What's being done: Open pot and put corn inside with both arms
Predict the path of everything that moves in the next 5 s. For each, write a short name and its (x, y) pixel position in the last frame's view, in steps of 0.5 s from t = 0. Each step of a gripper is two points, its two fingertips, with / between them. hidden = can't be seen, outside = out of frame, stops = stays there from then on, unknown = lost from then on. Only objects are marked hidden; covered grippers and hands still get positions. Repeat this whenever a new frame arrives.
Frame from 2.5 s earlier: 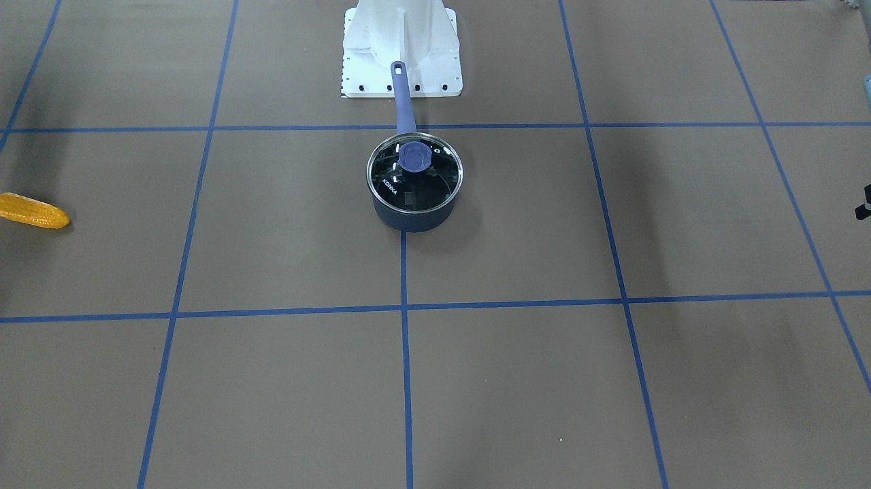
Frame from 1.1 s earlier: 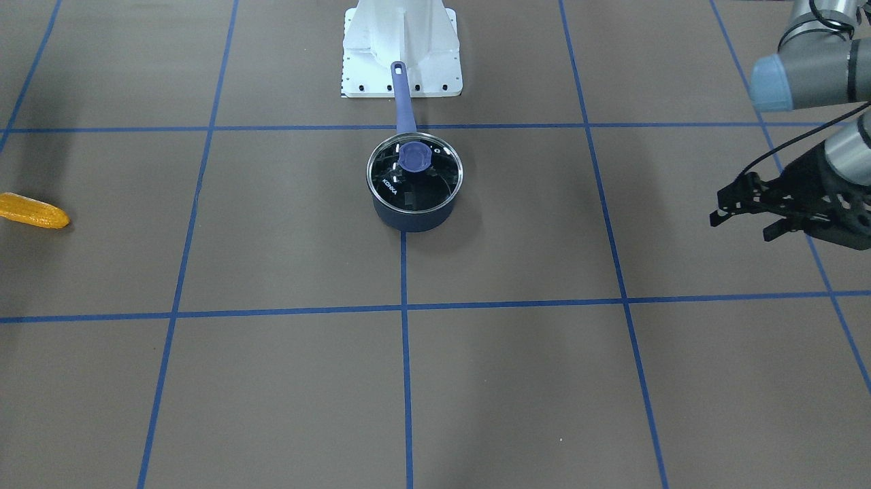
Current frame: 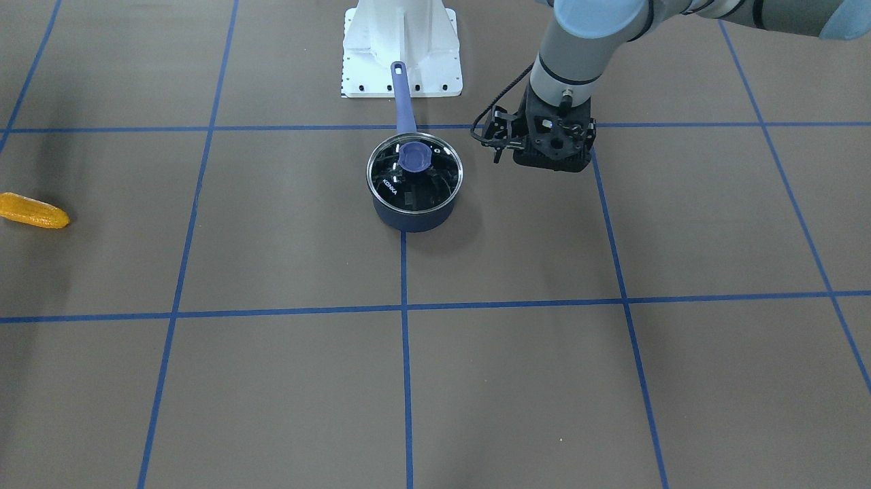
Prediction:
robot's left gripper: (552, 169)/(497, 161) (503, 174)/(450, 163) (487, 176)/(436, 163) (468, 174)/(417, 160) (456, 175)/(405, 161) (456, 174)/(405, 160) (455, 173)/(404, 159) (455, 173)/(404, 159) (455, 173)/(404, 159) (454, 172)/(404, 159) (441, 165)/(393, 151)
robot's right gripper: outside (3, 207)/outside (17, 201)/outside (26, 200)/outside (34, 201)/outside (41, 198)/outside (35, 194)/outside (27, 203)/(4, 222) (25, 206)/(5, 222) (22, 201)/outside (40, 201)/(15, 217)

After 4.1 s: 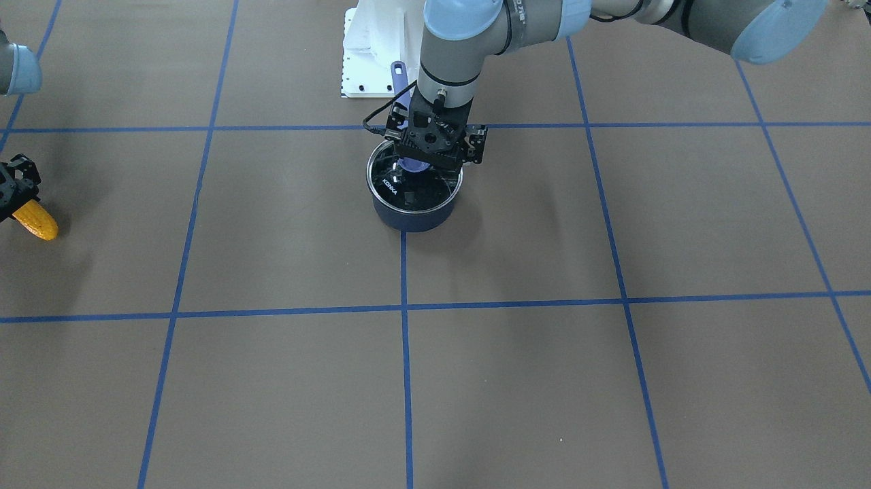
yellow corn cob: (33, 217) (39, 217) (45, 216) (48, 217) (51, 218) (52, 219) (98, 219) (174, 220) (258, 198) (344, 174) (386, 172)
glass lid with blue knob: (415, 171) (415, 171) (415, 171) (414, 172) (413, 174) (412, 175) (418, 178) (428, 183) (485, 196) (545, 210) (593, 229)
robot's left gripper: (455, 173)/(404, 159) (452, 172)/(402, 158) (439, 164)/(391, 149) (434, 166)/(387, 150) (430, 167)/(391, 154) (428, 168)/(395, 158) (427, 168)/(396, 158) (444, 174)/(411, 164) (488, 184)/(454, 173) (561, 202)/(527, 188) (631, 219)/(596, 205)
robot's right gripper: (24, 205)/(3, 221) (26, 200)/(2, 216) (44, 202)/(20, 218) (54, 204)/(29, 221) (54, 205)/(30, 221) (55, 205)/(30, 221) (68, 208)/(42, 224) (176, 205)/(151, 219) (290, 181)/(267, 192) (361, 159)/(338, 169) (389, 140)/(367, 151)

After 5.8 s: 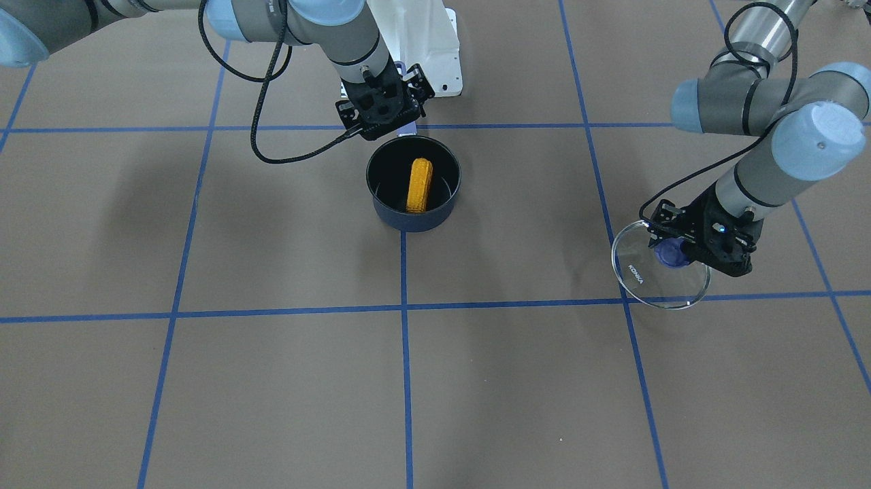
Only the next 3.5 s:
robot's left gripper: (684, 260)/(652, 246) (706, 260)/(675, 246) (700, 251)/(671, 237) (700, 249)/(665, 232) (752, 259)/(704, 240) (865, 262)/(812, 242) outside/(862, 233) outside
robot's right gripper: (416, 119)/(371, 141) (415, 123)/(369, 146) (410, 129)/(364, 150) (403, 134)/(357, 156) (370, 169)/(318, 189) (237, 247)/(171, 268) (45, 272)/outside outside

